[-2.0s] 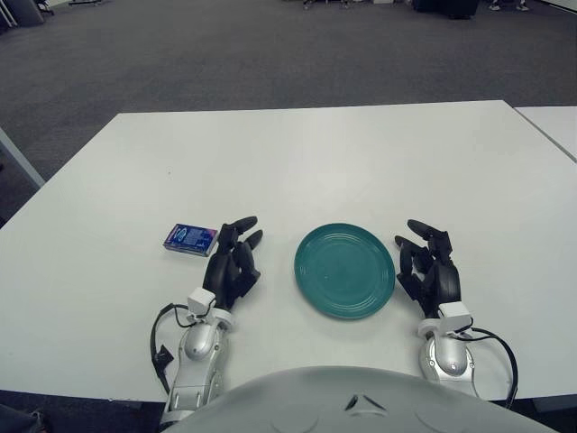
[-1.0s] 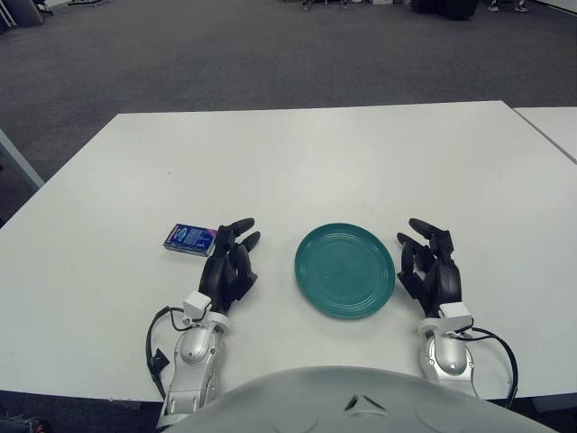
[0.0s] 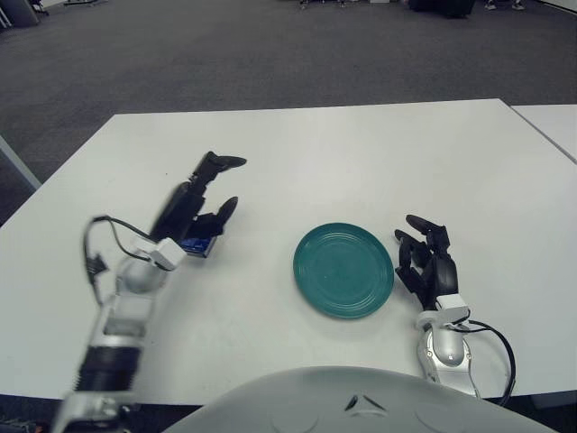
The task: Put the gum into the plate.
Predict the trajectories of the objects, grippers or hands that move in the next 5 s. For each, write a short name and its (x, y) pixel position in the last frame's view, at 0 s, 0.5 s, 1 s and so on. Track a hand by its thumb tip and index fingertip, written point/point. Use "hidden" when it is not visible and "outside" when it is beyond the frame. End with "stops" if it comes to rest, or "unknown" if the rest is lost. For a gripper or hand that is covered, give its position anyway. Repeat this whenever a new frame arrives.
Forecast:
blue gum pack: (191, 240) (191, 240) (191, 240) (191, 240) (192, 239) (195, 237) (197, 234) (210, 220) (217, 220) (222, 224) (235, 217)
left robot hand: (236, 198)/(246, 161) (200, 209)/(218, 170) (180, 232)/(204, 189) (164, 258)/(194, 212) (162, 269)/(193, 220) (172, 267)/(199, 217) (184, 258)/(204, 211) (203, 234)/(206, 205) (210, 231)/(214, 206) (215, 234)/(223, 208) (228, 227)/(240, 199)

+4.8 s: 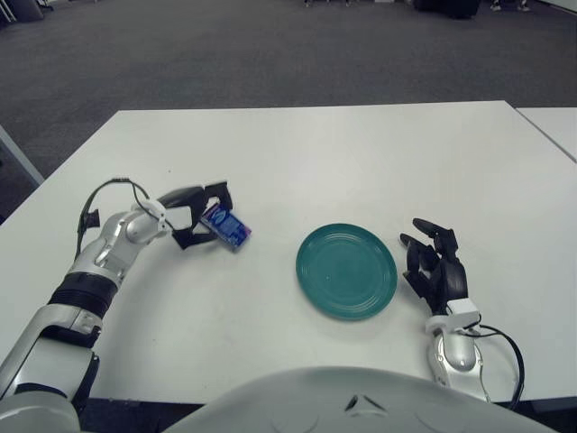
blue gum pack: (225, 226) (249, 203) (282, 207) (322, 231) (344, 252) (337, 261) (331, 262) stops
left robot hand: (217, 235)/(229, 209) (243, 215)/(255, 183) (276, 222)/(291, 186) (314, 246)/(332, 210) (337, 264)/(357, 231) (335, 275)/(355, 235) (328, 285)/(357, 226) (319, 292)/(354, 219) (309, 255)/(318, 192) (278, 229)/(278, 190) (241, 229)/(254, 213)

